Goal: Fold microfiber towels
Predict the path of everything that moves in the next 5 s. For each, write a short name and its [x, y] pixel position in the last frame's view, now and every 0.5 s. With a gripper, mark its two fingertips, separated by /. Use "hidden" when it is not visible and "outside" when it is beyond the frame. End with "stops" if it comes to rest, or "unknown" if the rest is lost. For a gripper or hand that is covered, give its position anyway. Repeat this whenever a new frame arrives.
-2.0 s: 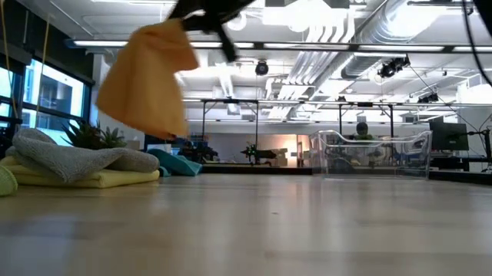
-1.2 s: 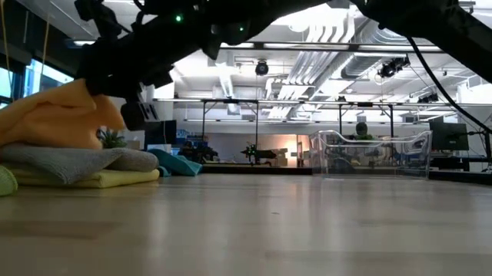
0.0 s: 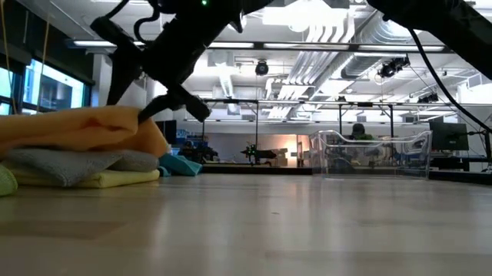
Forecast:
orange microfiber towel: [77, 132] [75, 151] stops
robot's left gripper: outside outside outside outside outside outside [198, 75]/[201, 71] [196, 128]/[194, 131] [207, 130]/[204, 133] [198, 145]/[193, 149] [185, 165]/[173, 169]
robot's right gripper: [110, 109]/[131, 126] [229, 127]/[254, 129] [338, 131]/[351, 137] outside/[315, 6] outside/[312, 3] outside/[308, 6] outside/[310, 12] outside/[311, 16] outside/[312, 20] outside/[313, 22] [306, 3]/[313, 26]

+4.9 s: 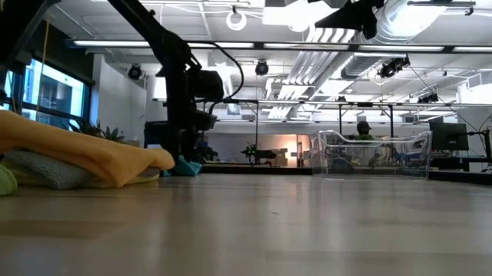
teal microfiber towel: [173, 163] [173, 163] [187, 151] [201, 140] [225, 124] [244, 113] [250, 110] [248, 113] [250, 111] [251, 109] [248, 107]
robot's left gripper: [186, 160]/[175, 165] [191, 169]/[183, 173] [189, 171]/[188, 172] [223, 103]/[223, 103] [242, 55]/[242, 55] [263, 29]/[263, 29] [261, 28]/[261, 28] [256, 35]/[256, 35] [260, 31]/[260, 31] [264, 25]/[264, 25] [265, 24]/[265, 24]
robot's right gripper: [306, 1]/[313, 24] [304, 8]/[313, 30] [304, 8]/[313, 30] [303, 2]/[310, 23] [303, 1]/[309, 23] [328, 32]/[321, 49] [335, 55]/[329, 68] [363, 108]/[355, 121] [337, 103]/[332, 113] [310, 121]/[310, 121] [265, 145]/[273, 134]

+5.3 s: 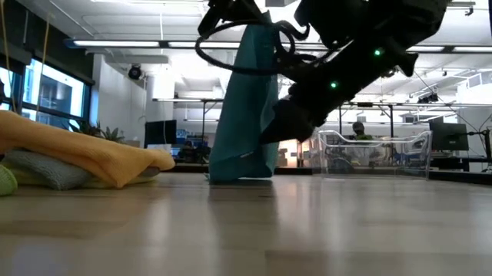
teal microfiber towel: [246, 107] [244, 107] [243, 107] [241, 107] [239, 108] [238, 108] stops
robot's left gripper: [265, 24]/[265, 24] [263, 24]/[263, 24] [262, 26]/[262, 26] [248, 29]/[248, 29] [248, 25]/[248, 25] [248, 25]/[248, 25] [248, 25]/[248, 25] [249, 25]/[249, 25] stops
robot's right gripper: [259, 143]/[265, 137] [272, 124]/[272, 124] [292, 89]/[292, 89] [319, 37]/[319, 37] [321, 22]/[321, 22] [321, 21]/[321, 21] [319, 18]/[319, 30] [320, 16]/[319, 35] [322, 18]/[320, 37] [321, 20]/[320, 38] [320, 24]/[320, 43]

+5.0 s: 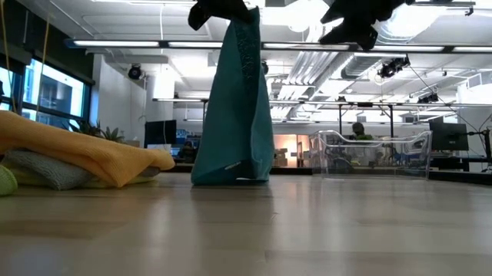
teal microfiber towel: [235, 107] [234, 107] [233, 107] [234, 107] [242, 114] [247, 116] [254, 111] [285, 111] [293, 113] [295, 115] [287, 111]
robot's left gripper: [251, 23]/[251, 23] [252, 22]/[252, 22] [254, 21]/[254, 21] [254, 21]/[254, 21] [250, 25]/[250, 25] [250, 25]/[250, 25] [251, 22]/[251, 22] [245, 39]/[245, 39] [242, 44]/[242, 44] [242, 45]/[242, 45] [238, 37]/[238, 37]
robot's right gripper: [320, 24]/[320, 43] [282, 128]/[285, 128] [233, 157]/[247, 152] [261, 163]/[261, 162] [299, 156]/[299, 156] [329, 94]/[329, 94] [321, 56]/[321, 56] [319, 15]/[319, 15] [319, 13]/[319, 13] [325, 21]/[325, 21] [337, 37]/[337, 37]

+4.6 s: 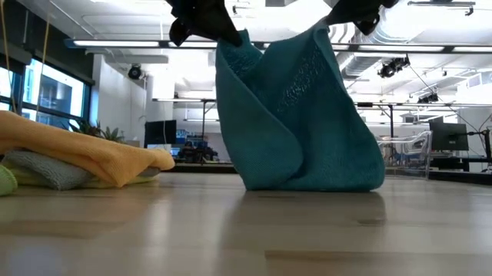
teal microfiber towel: [295, 116] [285, 110] [280, 83] [279, 86] [262, 89] [220, 117] [220, 117] [225, 121] [219, 131] stops
robot's left gripper: [241, 46]/[241, 46] [234, 29]/[234, 29] [226, 17]/[226, 17] [216, 44]/[216, 44] [219, 29]/[219, 29] [226, 44]/[226, 44] [228, 51]/[228, 51] [227, 30]/[227, 30] [220, 63]/[220, 63] stops
robot's right gripper: [326, 23]/[326, 23] [340, 32]/[340, 32] [336, 3]/[336, 3] outside [349, 3]/[349, 3] [361, 34]/[361, 34] [317, 42]/[317, 42] [307, 81]/[299, 91] [329, 156]/[311, 159] [333, 183]/[316, 179] [332, 189]/[323, 187]

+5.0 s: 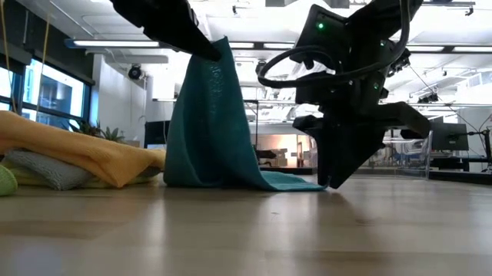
teal microfiber towel: [219, 134] [229, 128] [269, 102] [287, 103] [295, 102] [295, 105] [283, 101] [291, 111] [302, 123] [317, 135] [327, 147]
robot's left gripper: [221, 59]/[221, 59] [222, 53]/[222, 53] [249, 5]/[249, 5] [258, 13]/[258, 13] [255, 22]/[255, 22] [253, 27]/[253, 27] [246, 33]/[246, 33] [243, 42]/[243, 42] [237, 67]/[237, 67] [260, 82]/[260, 82] [264, 91]/[264, 91]
robot's right gripper: [332, 189]/[323, 187] [342, 162]/[341, 162] [346, 52]/[346, 52] [354, 33]/[354, 33] [350, 26]/[350, 26] [352, 30]/[352, 30] [346, 44]/[346, 44] [365, 23]/[365, 23] [403, 82]/[403, 82] [423, 85]/[423, 85] [459, 109]/[459, 109]

